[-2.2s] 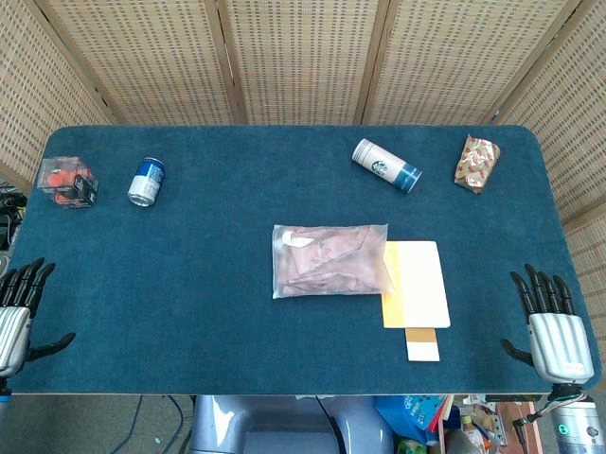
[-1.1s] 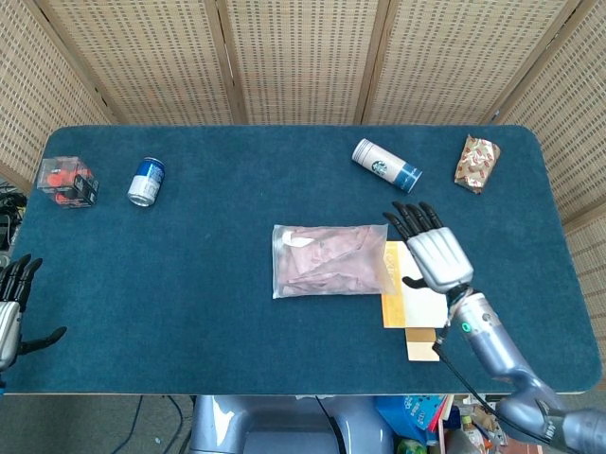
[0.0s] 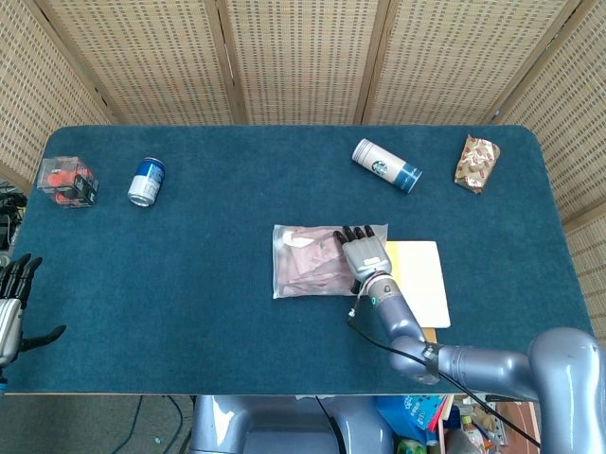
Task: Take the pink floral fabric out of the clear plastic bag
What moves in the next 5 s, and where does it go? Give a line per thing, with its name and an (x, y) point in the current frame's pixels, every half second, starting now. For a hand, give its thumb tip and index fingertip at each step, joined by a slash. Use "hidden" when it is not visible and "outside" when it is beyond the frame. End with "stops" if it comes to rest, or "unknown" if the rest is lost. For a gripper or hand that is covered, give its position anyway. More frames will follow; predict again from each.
clear plastic bag: (331, 261) (331, 259) (318, 255) (300, 251) (290, 247) (276, 246) (271, 246) (268, 249) (267, 253) (270, 259) (277, 258)
pink floral fabric: (330, 260) (329, 260) (315, 256) (296, 251) (286, 248) (273, 247) (269, 247) (266, 250) (265, 254) (268, 259) (274, 257)
left robot hand: (65, 327)/(42, 258) (68, 327)/(46, 258) (95, 305)/(82, 240) (155, 260)/(160, 205) (204, 253)/(214, 209) (227, 255)/(237, 214) (240, 261)/(249, 223) (248, 262)/(255, 233) (248, 262)/(254, 237) (249, 262)/(253, 239) (255, 260)/(259, 237)
right robot hand: (352, 288)/(335, 233) (350, 280)/(336, 236) (344, 271)/(332, 242) (337, 266)/(322, 235) (327, 262)/(313, 231) (313, 262)/(300, 230) (308, 262)/(296, 230) (303, 264)/(291, 232) (304, 271)/(291, 238) (334, 284)/(311, 236) (376, 289)/(343, 236)

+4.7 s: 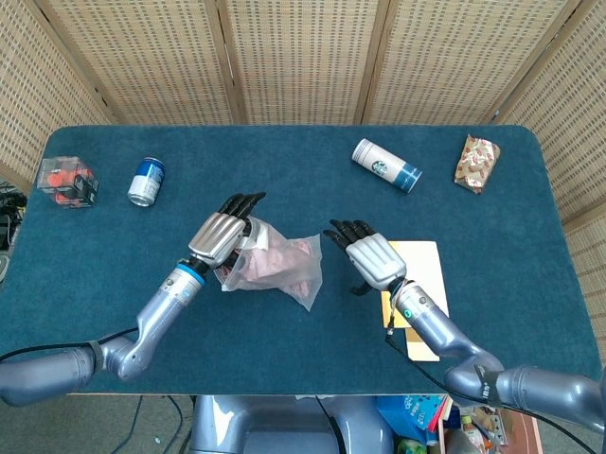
clear plastic bag: (273, 261) (279, 255) (284, 256) (285, 256) (284, 256) (283, 256) (286, 258) (292, 253) (333, 244) (386, 233) (387, 219)
pink floral fabric: (270, 260) (276, 254) (281, 255) (281, 255) (280, 255) (279, 255) (281, 257) (281, 252) (260, 238) (217, 221) (194, 222)
left robot hand: (251, 262)/(254, 240) (258, 258)/(262, 235) (263, 260)/(268, 236) (264, 260)/(268, 236) (262, 260)/(266, 236) (261, 259)/(264, 236) (259, 258)/(263, 233) (249, 250)/(258, 224) (212, 228)/(221, 200) (143, 205)/(149, 175) (106, 213)/(102, 154)
right robot hand: (352, 290)/(324, 232) (391, 288)/(355, 238) (355, 294)/(339, 284) (319, 302)/(311, 311) (304, 294)/(295, 303) (301, 290)/(292, 299) (305, 286)/(297, 293) (318, 281)/(310, 286) (368, 263)/(360, 269) (418, 251)/(409, 256) (434, 233)/(414, 248)

